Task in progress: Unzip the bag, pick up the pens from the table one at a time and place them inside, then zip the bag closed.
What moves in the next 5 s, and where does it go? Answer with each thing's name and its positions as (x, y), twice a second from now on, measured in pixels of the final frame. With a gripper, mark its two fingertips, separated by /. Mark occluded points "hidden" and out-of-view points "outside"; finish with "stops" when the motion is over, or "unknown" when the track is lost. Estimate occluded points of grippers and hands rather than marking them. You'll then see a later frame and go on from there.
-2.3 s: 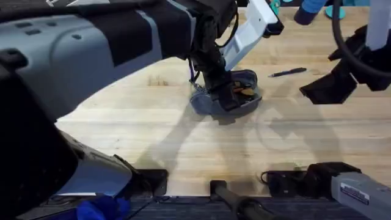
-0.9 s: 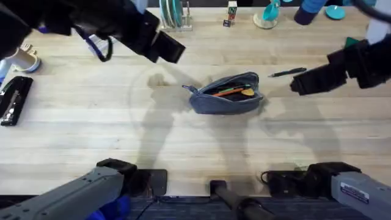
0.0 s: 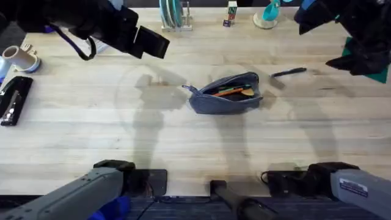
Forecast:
dark blue pen: (288, 73) (288, 73) (288, 73) (288, 73) (288, 73) (289, 72) (292, 70) (296, 68) (298, 63) (295, 53) (265, 57)
robot's left gripper: (126, 30)/(159, 46) (126, 34)/(159, 49) (126, 34)/(159, 49) (126, 34)/(159, 49) (126, 34)/(159, 49) (126, 34)/(159, 49) (126, 34)/(159, 49) (126, 35)/(159, 50) (126, 36)/(159, 52) (126, 36)/(159, 52) (126, 40)/(158, 55)
robot's right gripper: (306, 32)/(330, 60) (294, 44)/(312, 73) (291, 56)/(305, 81) (296, 54)/(306, 79) (289, 64)/(299, 86) (288, 67)/(297, 88) (292, 76)/(292, 76) (294, 81)/(294, 81) (309, 56)/(310, 56) (295, 45)/(295, 45) (261, 51)/(261, 51)

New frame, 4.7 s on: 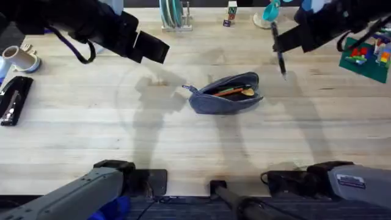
dark blue pen: (279, 51) (255, 61) (246, 76) (237, 78) hidden hidden hidden hidden hidden hidden hidden
robot's left gripper: (126, 36)/(159, 52) (126, 42)/(158, 57) (126, 42)/(158, 57) (126, 43)/(158, 57) (126, 43)/(158, 57) (126, 43)/(158, 57) (126, 43)/(158, 58) (132, 47)/(163, 62) (142, 58)/(163, 80) (137, 65)/(153, 87) (135, 60)/(150, 87)
robot's right gripper: (277, 47)/(277, 47) (253, 60)/(253, 60) (245, 77)/(245, 76) (236, 79)/(236, 79) (237, 84)/(233, 73) (242, 96)/(232, 71) (240, 96)/(235, 74) (234, 93)/(234, 76) (231, 90)/(233, 76) (212, 89)/(218, 71) (210, 96)/(220, 73)

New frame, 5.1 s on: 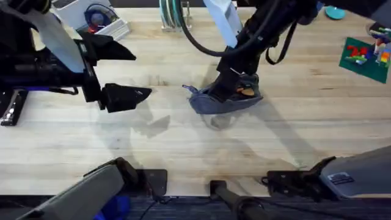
robot's left gripper: (136, 59)/(150, 87) (155, 82)/(166, 110) (157, 81)/(168, 108) (171, 86)/(179, 112) stops
robot's right gripper: (211, 96)/(222, 72) (211, 92)/(220, 67) (208, 92)/(214, 65) (202, 96)/(204, 66) (194, 103)/(192, 71) (185, 98)/(190, 69) (183, 101)/(192, 74) (183, 100)/(194, 73) (184, 99)/(194, 74) (186, 99)/(196, 75) (187, 102)/(197, 78)

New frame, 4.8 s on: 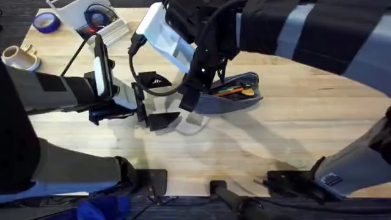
robot's left gripper: (172, 85)/(179, 111) (172, 85)/(179, 111) (172, 85)/(179, 111) (172, 85)/(179, 111) (172, 85)/(179, 111) (172, 85)/(179, 111) (172, 85)/(179, 110) (184, 83)/(189, 110) (192, 86)/(196, 111) (195, 87)/(199, 111) (195, 87)/(199, 111)
robot's right gripper: (187, 102)/(198, 78) (187, 102)/(197, 78) (193, 92)/(193, 91) (193, 92)/(193, 92) (194, 93)/(194, 93) (197, 93)/(197, 93) (200, 94)/(200, 94) stops

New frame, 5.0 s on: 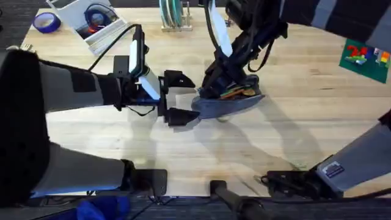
robot's left gripper: (195, 87)/(199, 111) (198, 98)/(198, 99) stops
robot's right gripper: (200, 94)/(200, 94) (200, 93)/(200, 93) (202, 95)/(202, 95) (213, 88)/(213, 88) (220, 85)/(220, 85) (228, 81)/(228, 81) (236, 80)/(236, 80) (243, 79)/(243, 79) (255, 78)/(255, 77) (260, 79)/(260, 79) (266, 80)/(266, 80)

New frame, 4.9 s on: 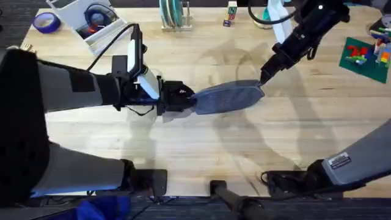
robot's left gripper: (196, 97)/(196, 97) (196, 97)/(196, 97) (196, 97)/(196, 97) (194, 88)/(197, 106) (192, 86)/(198, 109) (192, 86)/(198, 109) (186, 65)/(196, 88) (206, 72)/(214, 99) (218, 81)/(224, 110) (219, 79)/(227, 106) (219, 79)/(227, 106)
robot's right gripper: (264, 79)/(264, 79) (272, 81)/(272, 81) (283, 87)/(283, 87) (279, 88)/(280, 88) (272, 83)/(273, 83) (271, 84)/(271, 84) (293, 80)/(293, 80) (300, 99)/(300, 99) (294, 103)/(324, 84) (282, 104)/(298, 80) (279, 108)/(287, 81)

